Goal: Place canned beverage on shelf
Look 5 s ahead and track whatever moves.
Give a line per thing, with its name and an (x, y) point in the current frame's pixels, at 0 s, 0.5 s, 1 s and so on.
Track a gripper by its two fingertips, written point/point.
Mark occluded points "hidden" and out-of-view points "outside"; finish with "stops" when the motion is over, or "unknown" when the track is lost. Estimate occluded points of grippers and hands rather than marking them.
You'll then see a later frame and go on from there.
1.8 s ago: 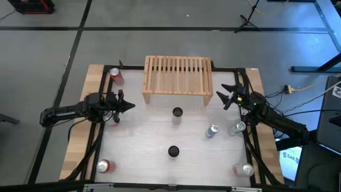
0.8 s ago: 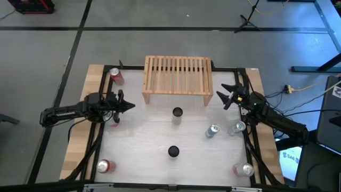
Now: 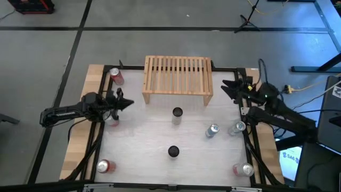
blue and silver can: (213, 131) (213, 131) (213, 131) (213, 131) (213, 131) (212, 131) (212, 131) (212, 131) (207, 110) (205, 86) (206, 72)
robot's left gripper: (134, 100)/(134, 100) (127, 88)/(127, 88) stops
robot's right gripper: (220, 86)/(221, 82) (222, 84)/(225, 75) (207, 101)/(210, 90) (202, 131)/(204, 122) (215, 130)/(217, 119) (214, 130)/(216, 120) (214, 133)/(216, 123) (211, 133)/(212, 125) (205, 117)/(207, 109) (204, 84)/(207, 77) (206, 71)/(210, 64)

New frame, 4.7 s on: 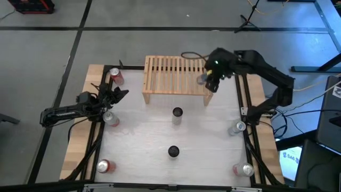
blue and silver can: (206, 77) (206, 69) (204, 72) (207, 72) (217, 74) (210, 75) (208, 74) stops
robot's right gripper: (206, 79)/(210, 72) (206, 70)/(210, 63) (203, 73)/(207, 66) (207, 70)/(210, 64) (219, 76)/(223, 70) (211, 75)/(214, 69) (208, 75)/(211, 68) (206, 74)/(210, 65) (205, 74)/(210, 64) (206, 71)/(209, 65) (203, 73)/(204, 66)

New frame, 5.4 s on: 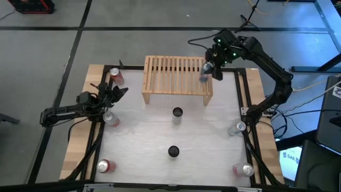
robot's right gripper: (205, 73)/(205, 66) (205, 74)/(206, 66) (207, 72)/(207, 64) (206, 73)/(207, 65) (206, 73)/(207, 63) (206, 64)/(209, 54) (220, 74)/(225, 65) (225, 104)/(232, 100) (231, 125)/(241, 121) (234, 127)/(245, 123) (233, 130)/(241, 127)

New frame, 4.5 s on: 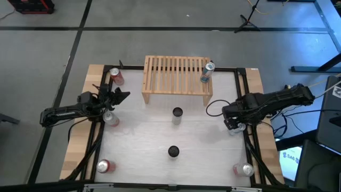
silver and light blue can: (237, 129) (236, 129) (229, 127) (221, 126) (213, 125) (212, 126) stops
robot's left gripper: (131, 93)/(131, 93) (130, 93)/(130, 93) (131, 93)/(131, 93) (131, 94)/(131, 94) (131, 94)/(131, 94) (131, 94)/(131, 94) (134, 88)/(134, 88) (170, 102)/(170, 102) (189, 113)/(189, 113) (191, 114)/(191, 114) (190, 117)/(190, 117)
robot's right gripper: (234, 127)/(245, 123) (233, 130)/(241, 127) (227, 128)/(234, 126) (217, 129)/(223, 127) (210, 129)/(219, 124) (214, 123)/(222, 114) (222, 131)/(226, 121) (221, 134)/(224, 123) (214, 130)/(218, 120) (208, 129)/(211, 118) (207, 128)/(208, 122)

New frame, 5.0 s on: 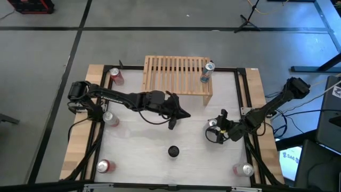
silver and light blue can: (210, 126) (208, 119) (205, 118) (202, 116) (201, 118) (201, 119) (201, 119) (201, 119) (203, 119) (207, 108) (209, 94)
robot's left gripper: (190, 117)/(190, 117) (170, 112)/(170, 112) (164, 105)/(164, 105) (164, 104)/(164, 104) (164, 104)/(164, 104) (164, 103)/(164, 103) (164, 104)/(164, 104) (165, 103)/(165, 103) (165, 103)/(165, 103) (159, 97)/(159, 97) (149, 90)/(149, 90)
robot's right gripper: (207, 128)/(208, 122) (203, 120)/(206, 115) (198, 113)/(203, 110) (195, 114)/(205, 110) (195, 120)/(205, 112) (203, 132)/(211, 123) (199, 130)/(208, 122) (196, 121)/(206, 115) (198, 117)/(203, 114) (198, 110)/(204, 105) (206, 84)/(214, 81)

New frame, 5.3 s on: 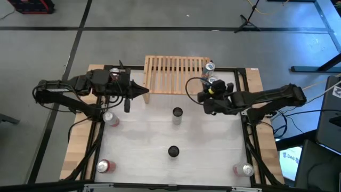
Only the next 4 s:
silver and light blue can: (210, 85) (208, 83) (207, 81) (207, 78) (208, 78) (208, 83) stops
robot's left gripper: (149, 91)/(149, 91) (150, 90)/(150, 90) (150, 89)/(150, 89) (150, 89)/(150, 89) (150, 89)/(150, 89) (155, 93)/(155, 97) (162, 107)/(162, 112) (153, 113)/(153, 117) (141, 107)/(140, 112)
robot's right gripper: (204, 83)/(211, 81) (204, 80)/(211, 78) (201, 81)/(212, 79) (200, 77)/(214, 73) (202, 65)/(216, 59) (190, 106)/(199, 94) (185, 131)/(190, 117) (180, 125)/(187, 113) (170, 115)/(177, 104)

